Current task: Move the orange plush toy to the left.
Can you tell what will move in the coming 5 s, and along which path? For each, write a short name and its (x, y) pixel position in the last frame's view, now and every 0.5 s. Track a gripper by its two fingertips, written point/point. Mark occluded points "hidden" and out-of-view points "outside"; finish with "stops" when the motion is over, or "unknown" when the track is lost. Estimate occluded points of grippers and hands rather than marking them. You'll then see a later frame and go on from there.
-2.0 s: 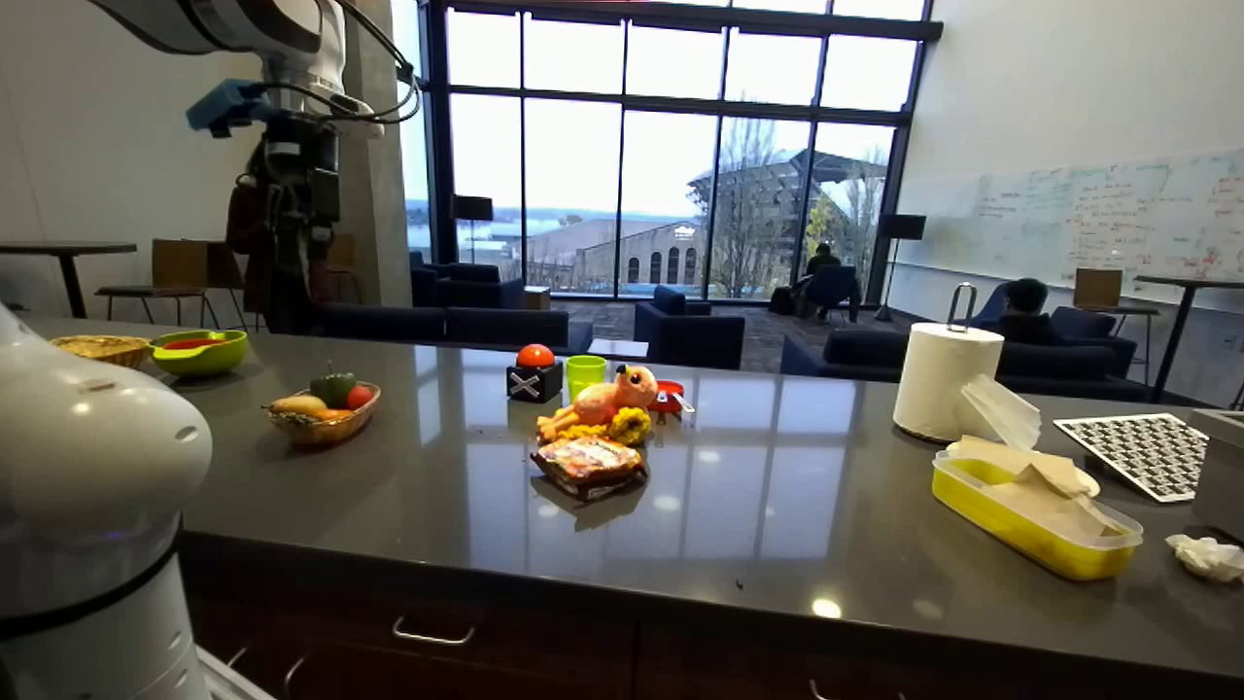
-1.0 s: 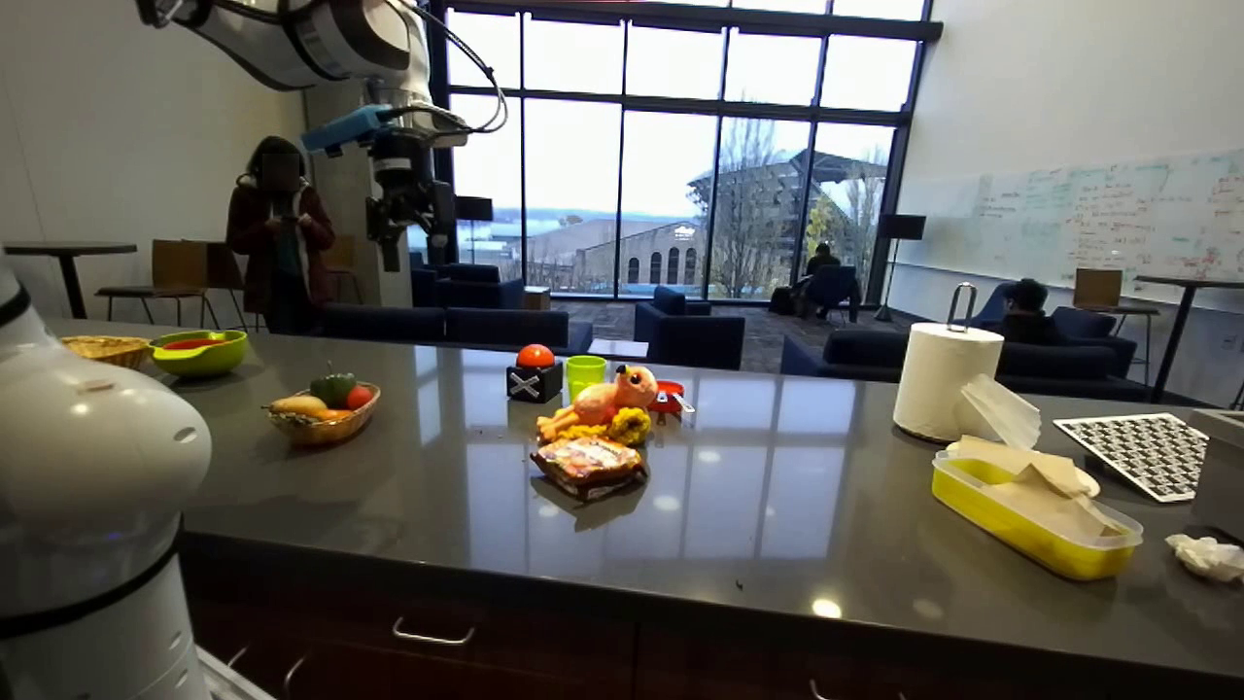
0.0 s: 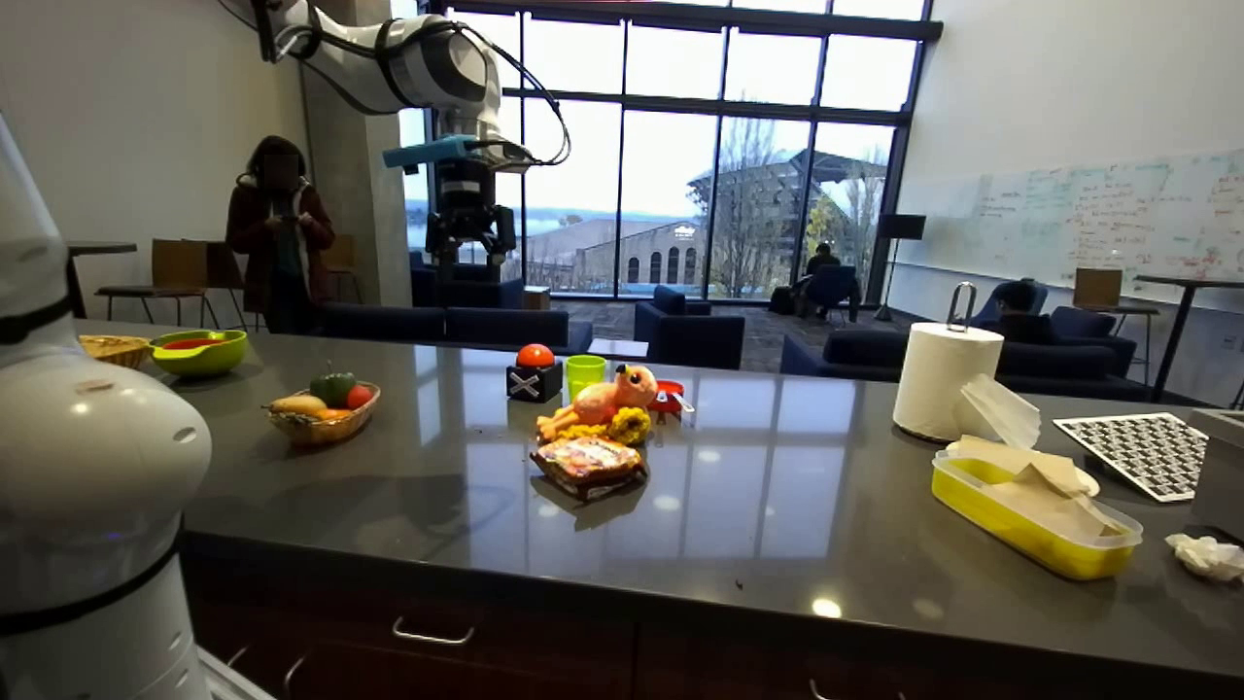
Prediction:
orange plush bird toy: (604, 399) (604, 399) (604, 399) (604, 399) (604, 399) (604, 399) (604, 399) (604, 399) (603, 400) (581, 388) (534, 356)
black two-finger gripper: (445, 276)/(496, 272) (447, 280)/(498, 276) (478, 307)/(530, 305) (519, 333)/(572, 331) (555, 345)/(607, 344) (591, 356)/(641, 356) (613, 364)/(654, 366) (620, 379)/(656, 383) (620, 381)/(647, 384) (599, 360)/(622, 364) (551, 333)/(575, 336)

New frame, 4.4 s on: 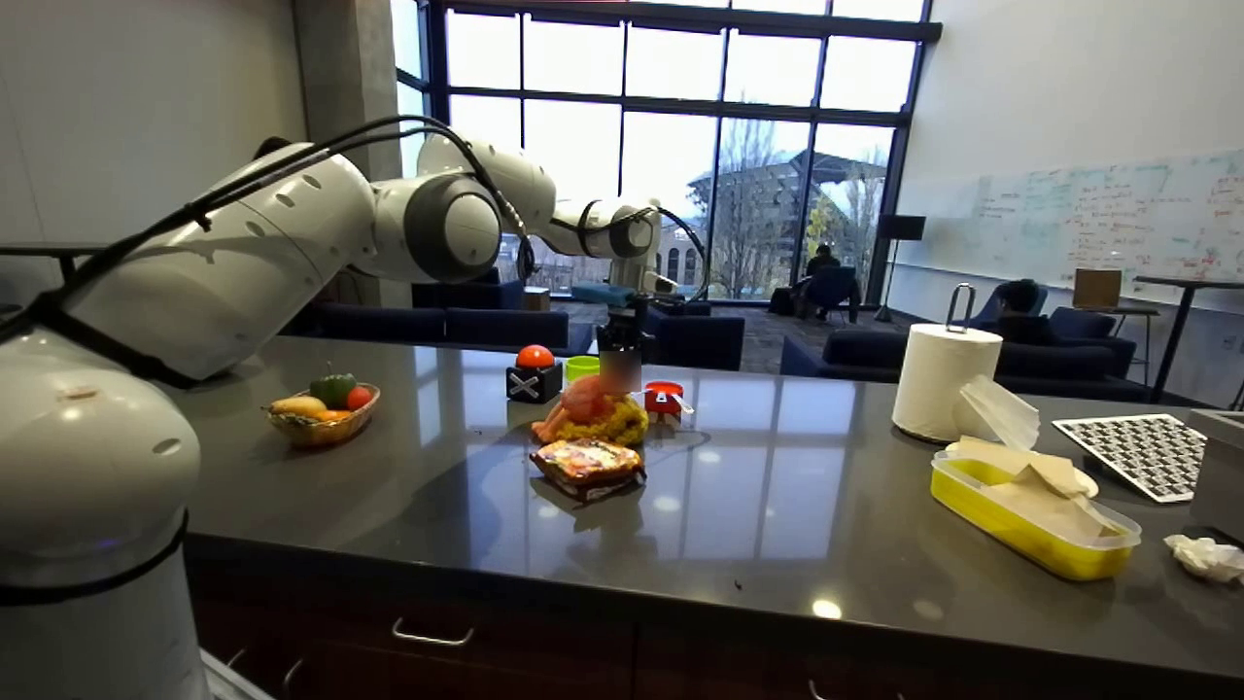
orange plush bird toy: (591, 395) (542, 360) (510, 347) (492, 346) (480, 348) (467, 342) (453, 336) (434, 330) (420, 321) (414, 325) (402, 345)
black two-finger gripper: (608, 366)/(632, 369) (559, 336)/(582, 340) (525, 321)/(548, 325) (501, 318)/(525, 321) (485, 318)/(509, 320) (468, 311)/(492, 313) (451, 303)/(476, 305) (432, 296)/(458, 297) (421, 289)/(448, 289) (418, 291)/(445, 291) (406, 310)/(435, 310)

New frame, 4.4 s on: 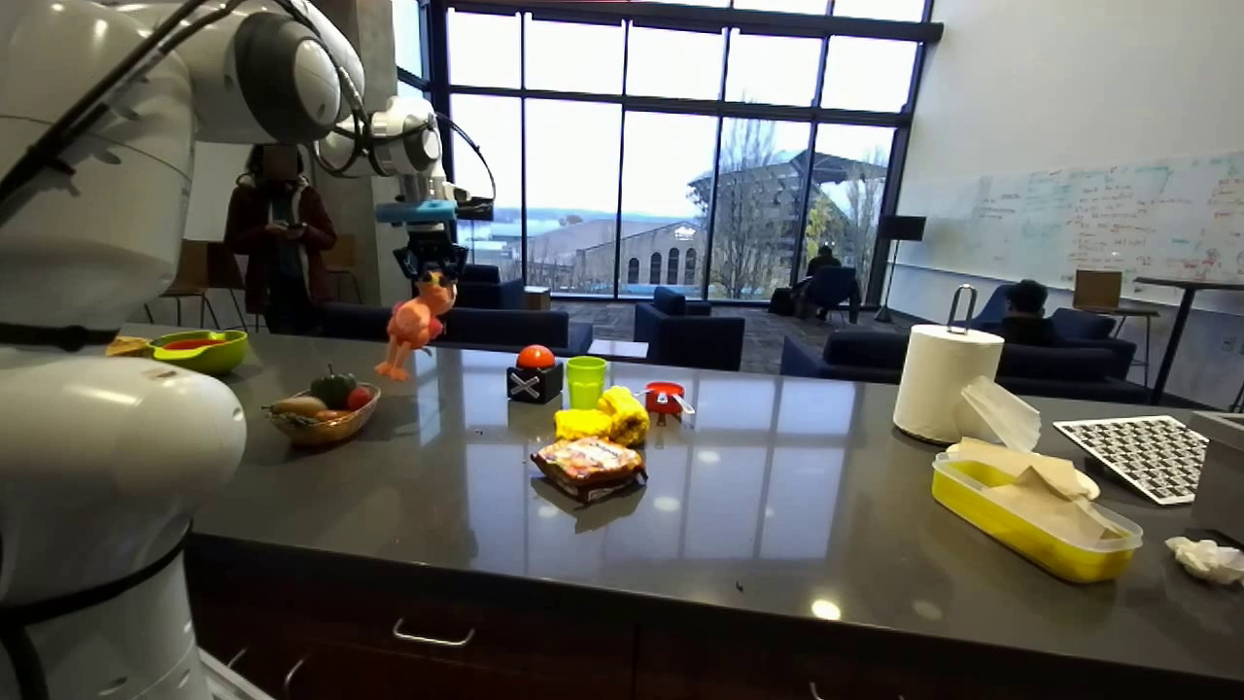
orange plush bird toy: (416, 321) (404, 341) (392, 361) (380, 379) (363, 377) (354, 378) (352, 385) (347, 396) (342, 406) (341, 419) (339, 431)
black two-finger gripper: (420, 288)/(447, 288) (409, 306)/(437, 306) (397, 325)/(427, 325) (385, 342)/(417, 342) (366, 332)/(397, 332) (354, 329)/(385, 329) (350, 337)/(382, 337) (346, 350)/(378, 348) (342, 362)/(375, 360) (343, 376)/(375, 373) (344, 389)/(375, 386)

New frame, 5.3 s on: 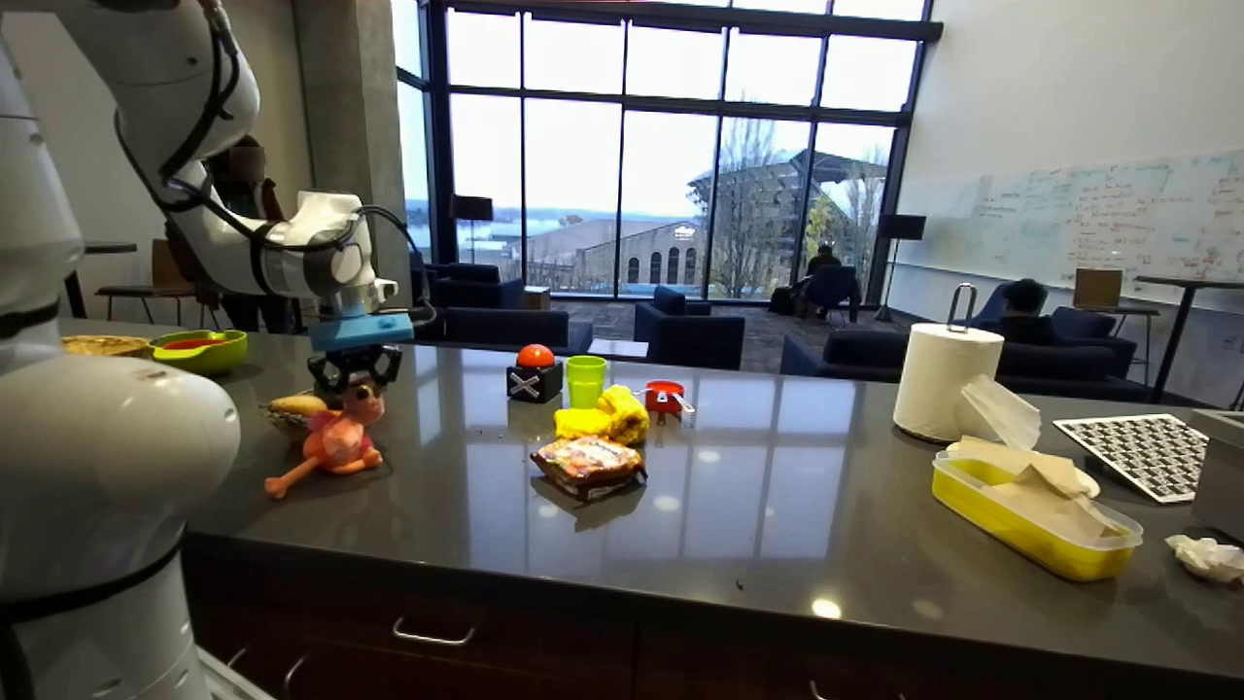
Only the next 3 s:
orange plush bird toy: (338, 439) (342, 433) (347, 427) (357, 422) (380, 422) stops
black two-finger gripper: (344, 399)/(375, 395) (343, 392)/(375, 387) (343, 385)/(375, 379) (343, 379)/(382, 371) (363, 368)/(422, 354) (395, 349)/(454, 337) (408, 344)/(466, 334)

